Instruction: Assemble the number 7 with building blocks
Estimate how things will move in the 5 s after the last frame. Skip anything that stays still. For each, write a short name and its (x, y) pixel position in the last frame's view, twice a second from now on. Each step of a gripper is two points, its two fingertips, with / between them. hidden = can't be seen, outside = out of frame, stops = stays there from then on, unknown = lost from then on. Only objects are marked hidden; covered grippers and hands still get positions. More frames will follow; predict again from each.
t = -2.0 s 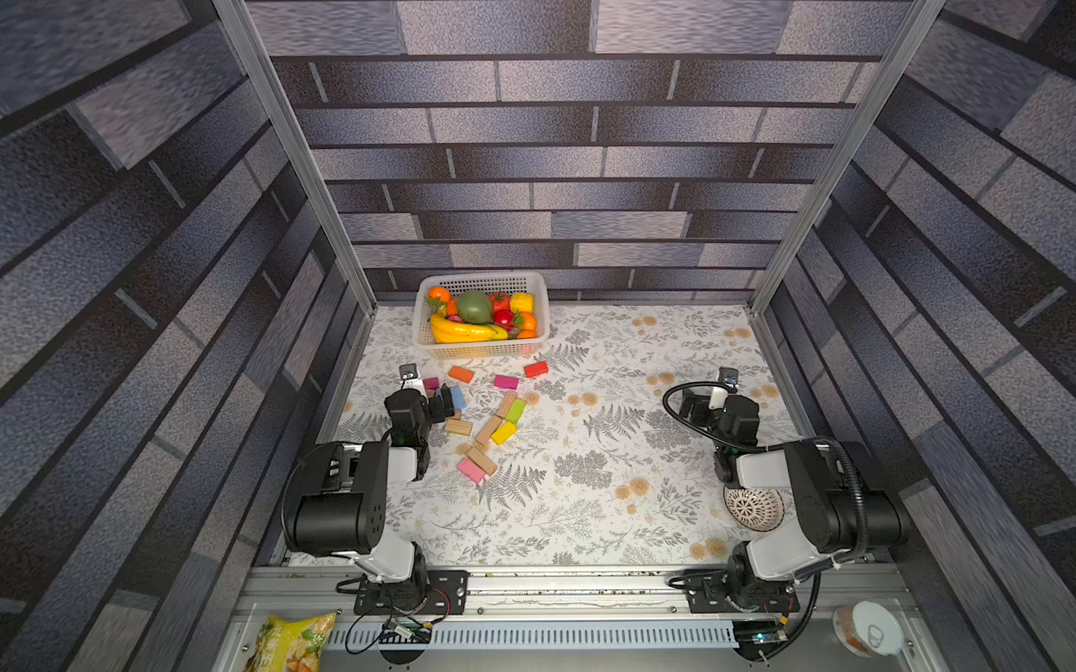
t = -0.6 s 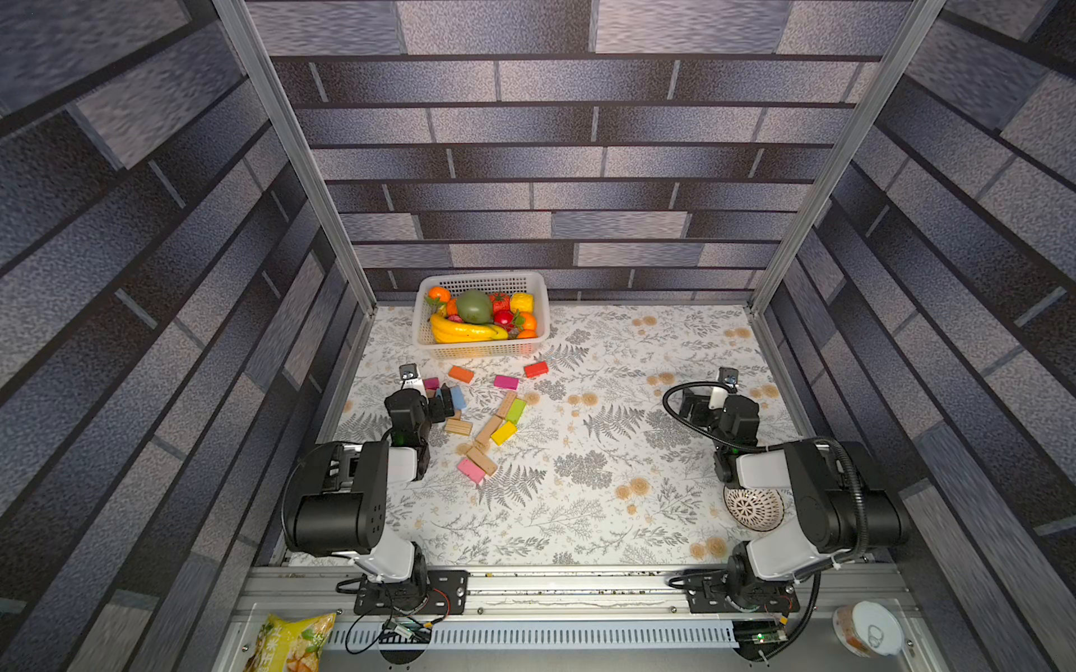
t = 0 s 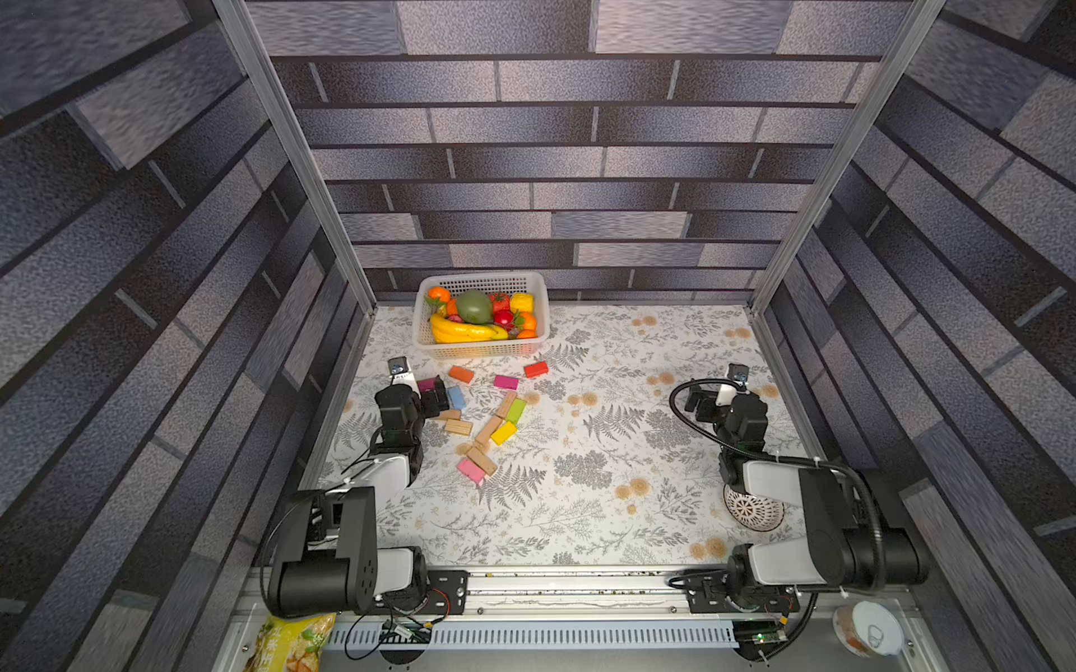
robot's left gripper: (396, 386)/(437, 378) (395, 379)/(438, 362) (450, 405)/(493, 392) (497, 425)/(537, 414) (507, 410)/(546, 398) (491, 394)/(529, 384) (496, 399)/(535, 398) (472, 424)/(509, 424) (466, 422)/(497, 423) stops
robot's right gripper: (692, 380)/(733, 386) (713, 357)/(754, 374) (682, 377)/(714, 401) (661, 403)/(689, 432) (628, 410)/(657, 434) (594, 382)/(620, 403) (575, 371)/(599, 391) (582, 381)/(606, 402) stops

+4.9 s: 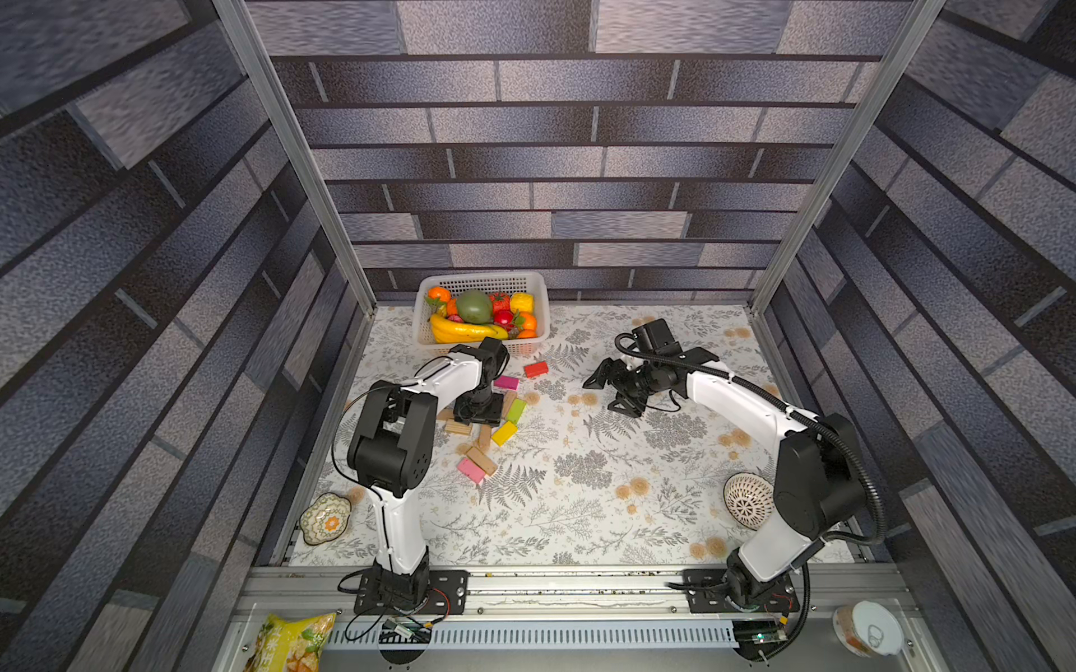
plain wooden block: (484, 435) (483, 435) (484, 434) (485, 433) (486, 432) (486, 435) (485, 437) (551, 410) (578, 408) stops
robot's left gripper: (470, 423)/(492, 426) (475, 424)/(498, 428) (481, 423)/(504, 430) (486, 416)/(511, 424) (484, 419)/(505, 423) (486, 425)/(495, 427) (483, 427)/(492, 429) (558, 391)/(566, 397) (576, 396)/(596, 413) (543, 360)/(578, 377) (443, 390)/(486, 387)
robot's right gripper: (583, 387)/(606, 408) (583, 387)/(606, 408) (582, 391)/(605, 412) (583, 394)/(607, 414) (585, 394)/(608, 415) (585, 394)/(609, 414) (586, 392)/(610, 412) (638, 376)/(659, 401) (652, 393)/(673, 418) (643, 396)/(665, 421) (582, 394)/(606, 413)

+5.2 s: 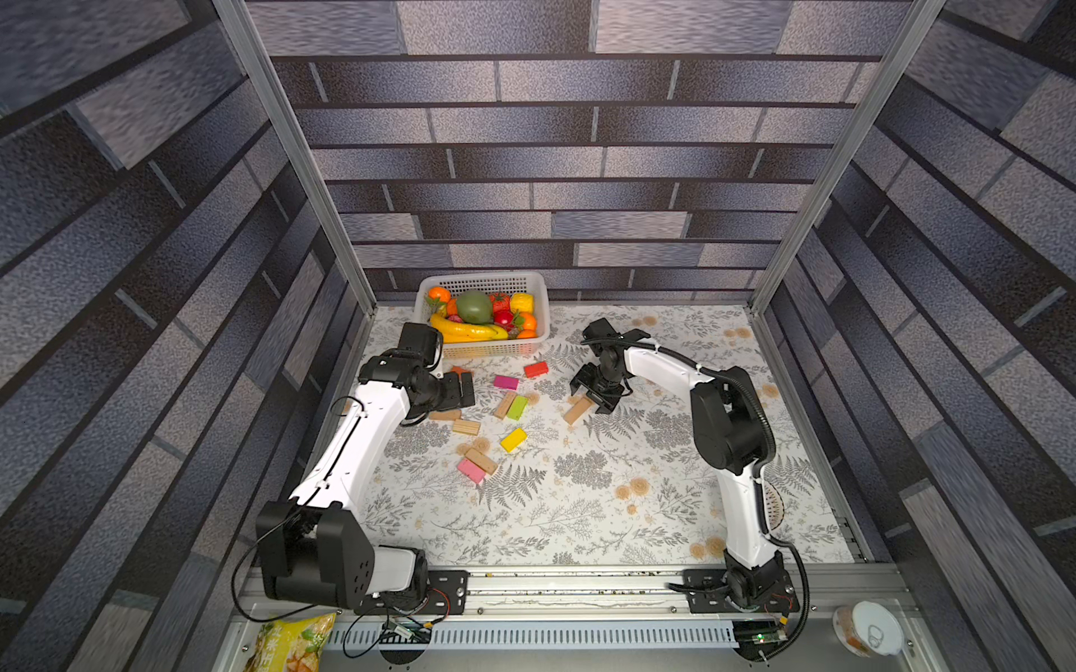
plain wooden block: (578, 408) (577, 406) (572, 398) (557, 383) (541, 390) (541, 390) (541, 390) hidden hidden (541, 390) (541, 390)
robot's left gripper: (431, 405)/(473, 396) (426, 411)/(468, 399) (431, 414)/(473, 401) (429, 424)/(471, 411) (430, 424)/(472, 411) (433, 426)/(475, 414) (433, 425)/(475, 414) (403, 435)/(442, 409) (358, 485)/(384, 443) (375, 480)/(401, 439) (381, 476)/(408, 436)
robot's right gripper: (572, 395)/(595, 412) (575, 405)/(587, 415) (568, 394)/(575, 401) (557, 380)/(561, 387) (545, 384)/(547, 393) (545, 380)/(547, 401) (546, 374)/(554, 399) (523, 385)/(548, 395) (477, 430)/(497, 422) (486, 468)/(504, 456) (483, 483)/(499, 465)

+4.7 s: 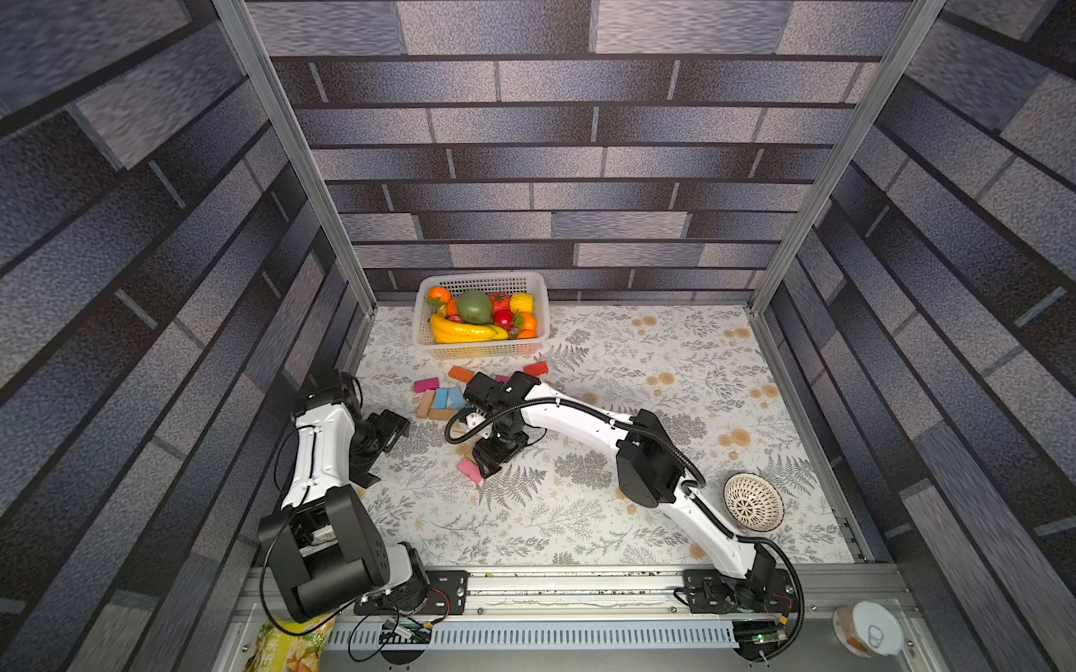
plain wooden block: (481, 459) (481, 459) (481, 459) hidden hidden hidden (562, 417) (578, 403) (573, 393) stops
robot's left gripper: (380, 477)/(406, 437) (381, 475)/(408, 435) (386, 475)/(414, 435) (387, 475)/(415, 436) (388, 473)/(416, 434) (388, 472)/(417, 434) (397, 463)/(424, 426) (407, 462)/(438, 428) (403, 462)/(436, 431) stops
robot's right gripper: (483, 477)/(500, 462) (488, 481)/(502, 464) (487, 474)/(499, 458) (487, 477)/(498, 461) (482, 469)/(491, 456) (486, 464)/(492, 456) (587, 420)/(591, 411) (584, 406)/(585, 397) (579, 395)/(579, 386) stops

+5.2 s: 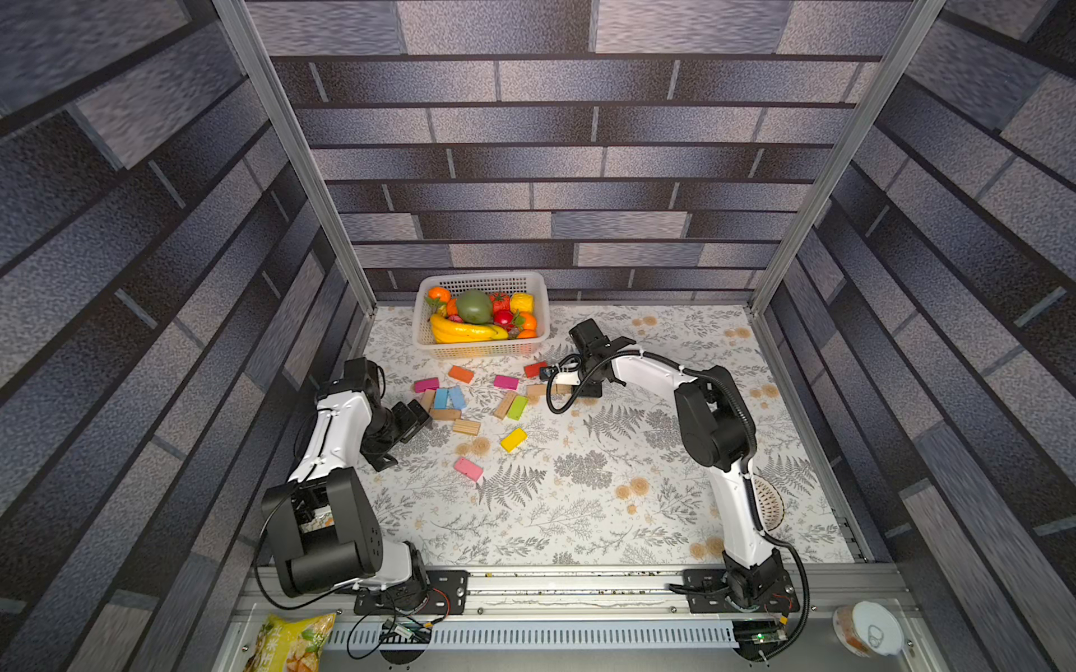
robot's left gripper: (397, 460)/(430, 428) (397, 460)/(429, 428) (440, 417)/(469, 387) (435, 415)/(463, 384) (434, 417)/(462, 386) (432, 420)/(460, 388) (431, 421)/(460, 389) (431, 421)/(460, 390) (430, 424)/(459, 393) (430, 424)/(458, 392) (434, 421)/(470, 398)
robot's right gripper: (575, 394)/(574, 377) (571, 378)/(581, 353) (574, 351)/(599, 366) (571, 356)/(589, 379) (574, 363)/(593, 384) (572, 366)/(592, 388) (569, 362)/(588, 384) (567, 364)/(586, 385) (563, 365)/(582, 386) (567, 364)/(586, 385) (589, 353)/(613, 371)

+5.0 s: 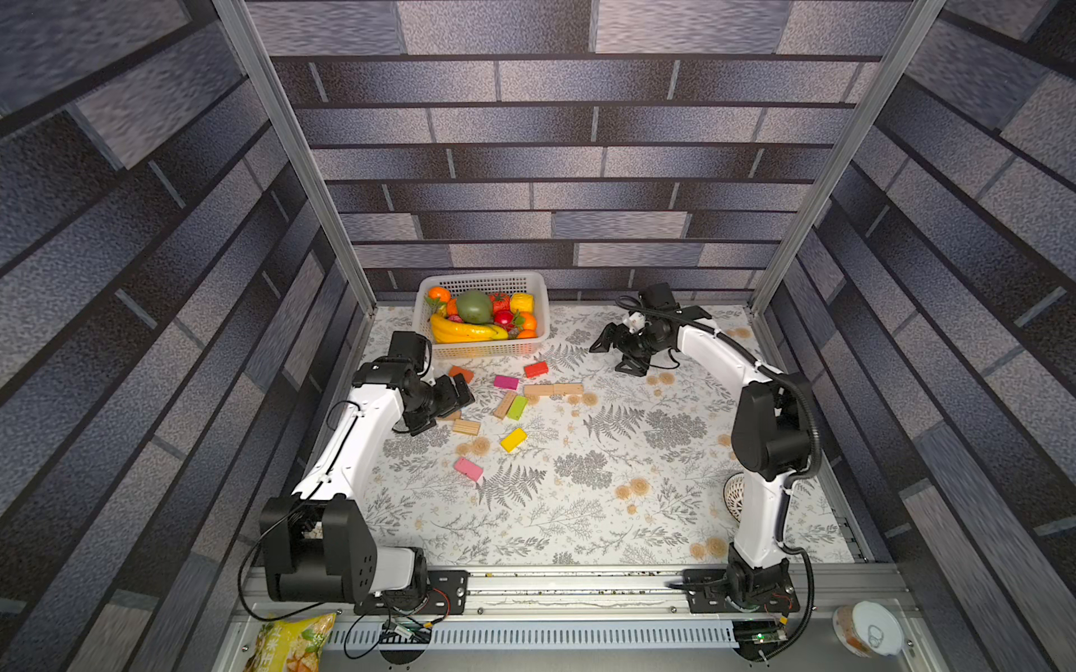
plain wooden block: hidden hidden (425, 403) (425, 403) (425, 403) (425, 403) (425, 403) (422, 405) (423, 406) (440, 409) (490, 410)
robot's left gripper: (435, 422)/(472, 400) (413, 455)/(442, 419) (411, 446)/(431, 412) (397, 407)/(426, 389) (405, 413)/(434, 404) (405, 414)/(432, 405) (407, 410)/(433, 403) (408, 413)/(432, 407) (418, 411)/(429, 408) (412, 420)/(422, 417) (461, 401)/(472, 400)
robot's right gripper: (589, 351)/(614, 369) (559, 367)/(588, 377) (558, 372)/(587, 383) (560, 376)/(589, 386) (560, 375)/(589, 385) (560, 375)/(589, 385) (560, 377)/(589, 387) (560, 378)/(589, 388) (560, 378)/(589, 388) (561, 381)/(590, 391) (605, 367)/(635, 381)

